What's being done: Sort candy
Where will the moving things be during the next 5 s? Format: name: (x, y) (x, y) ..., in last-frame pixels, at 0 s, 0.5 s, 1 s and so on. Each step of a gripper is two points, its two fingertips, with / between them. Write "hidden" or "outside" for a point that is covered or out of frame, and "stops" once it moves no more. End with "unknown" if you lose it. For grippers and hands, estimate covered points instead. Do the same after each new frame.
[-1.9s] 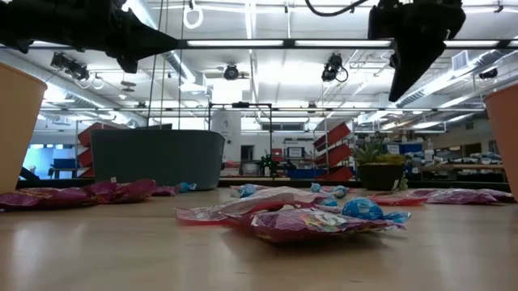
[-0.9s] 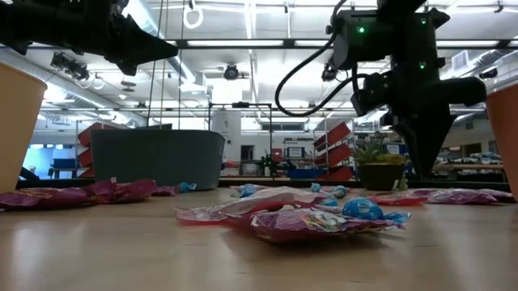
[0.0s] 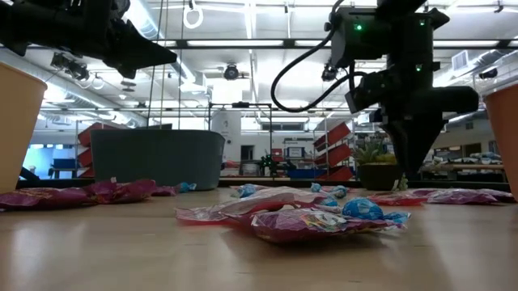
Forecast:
purple candy packet: (458, 196) (458, 196) (458, 196) (458, 196) (458, 196) (456, 196) (453, 194) (451, 193) (436, 150) (419, 97) (402, 43)
red and clear candy packet: (395, 199) (395, 199) (395, 199) (395, 199) (395, 199) (395, 199) (395, 199) (395, 199) (387, 199) (378, 199) (368, 200)
robot's right gripper: (412, 174)/(405, 172) (411, 173)/(406, 171) (426, 187)/(419, 184) (422, 192)/(416, 189) (422, 192)/(416, 189) (433, 200)/(426, 196) (429, 204)/(423, 200) (419, 202)/(419, 202) (397, 170)/(397, 170) (384, 126)/(384, 126) (392, 34)/(392, 34)

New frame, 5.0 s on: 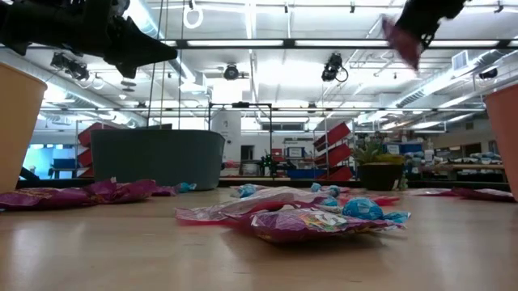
purple candy packet: (402, 43) (503, 6) hidden hidden hidden hidden hidden hidden hidden hidden hidden
robot's left gripper: (177, 53)/(177, 53) (177, 52)/(177, 51) (178, 41)/(178, 41) (179, 35)/(179, 35) (179, 35)/(179, 35) (179, 36)/(178, 36) (179, 36)/(178, 36) (178, 36)/(178, 36) (178, 36)/(178, 36) (178, 41)/(178, 40) (178, 43)/(178, 42)
robot's right gripper: (392, 34)/(392, 34) outside outside outside outside outside outside outside outside outside (427, 23)/(427, 24)

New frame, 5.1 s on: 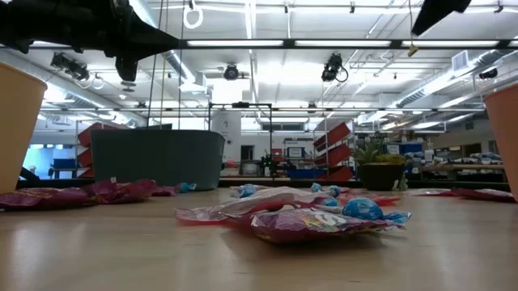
purple candy packet: (486, 195) (486, 195) (486, 195) (486, 195) (486, 195) (486, 195) (486, 195) (486, 195) (486, 195) (483, 193) (443, 192)
robot's left gripper: (178, 43)/(178, 42) (178, 47)/(178, 47) (176, 58)/(176, 58) (175, 61)/(175, 61) (174, 68)/(174, 68) (173, 71)/(173, 71) stops
robot's right gripper: (414, 36)/(414, 36) (398, 81)/(399, 81) (397, 112)/(400, 112) (408, 134)/(413, 133) (420, 160)/(428, 154) (432, 173)/(439, 163) (445, 184)/(452, 173) (459, 201)/(467, 189) (460, 200)/(465, 194) (459, 200)/(459, 200) (407, 194)/(407, 194)

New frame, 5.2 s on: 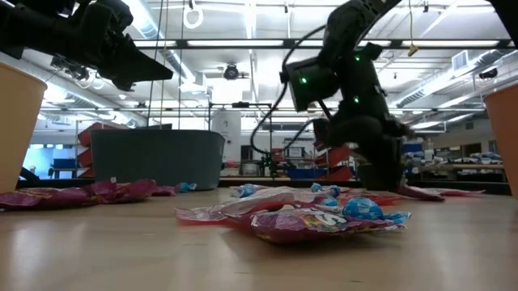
purple candy packet: (416, 192) (376, 165) (369, 95) (430, 46) (484, 32) hidden hidden hidden hidden hidden hidden
robot's left gripper: (172, 74)/(172, 74) (172, 74)/(172, 74) (172, 74)/(172, 73) (174, 67)/(174, 66) (177, 51)/(177, 50) (178, 38)/(178, 38) (179, 33)/(178, 33) stops
robot's right gripper: (390, 189)/(390, 189) (355, 156)/(355, 156) (347, 67)/(347, 67) (441, 11)/(441, 11) outside outside outside outside outside outside outside

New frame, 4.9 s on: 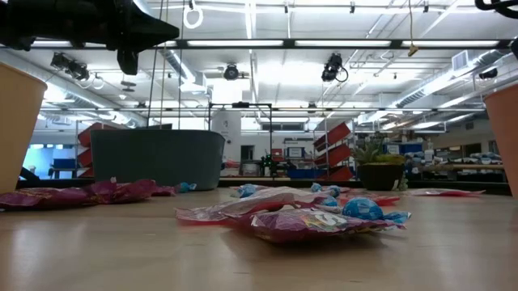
robot's left gripper: (179, 32)/(179, 31) (178, 30)/(178, 29) (177, 27)/(177, 26) (177, 35)/(177, 34) (177, 38)/(177, 37) (177, 38)/(177, 37) (177, 39)/(177, 38) (178, 36)/(178, 36) (181, 41)/(181, 40) (187, 32)/(187, 31) (190, 32)/(189, 32)
robot's right gripper: outside outside (495, 9)/(484, 22) outside outside outside outside/(302, 11) (288, 90)/(282, 95) (309, 105)/(298, 110) (368, 81)/(344, 91) (365, 79)/(328, 97)

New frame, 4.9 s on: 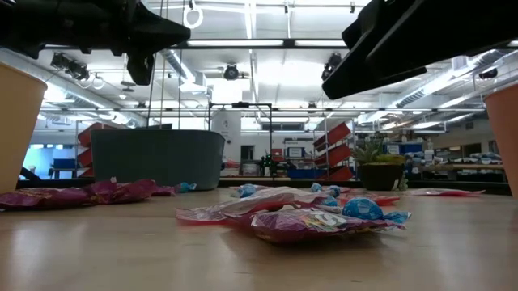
purple candy packet: (321, 225) (321, 225) (321, 225) (321, 225) (321, 225) (321, 225) (305, 221) (293, 214) (289, 211) (287, 189) (291, 88)
blue lollipop: (366, 211) (366, 211) (366, 211) (366, 211) (366, 211) (366, 211) (364, 211) (366, 213) (375, 217) (384, 219) (389, 215)
robot's right gripper: (366, 79)/(330, 96) (347, 86)/(313, 100) (302, 89)/(278, 104) (326, 161)/(293, 158) (379, 195)/(326, 181) (366, 200)/(321, 183) (373, 253)/(323, 224) (352, 248)/(319, 226) (338, 240)/(328, 233) (335, 230)/(334, 229) (329, 132)/(329, 132)

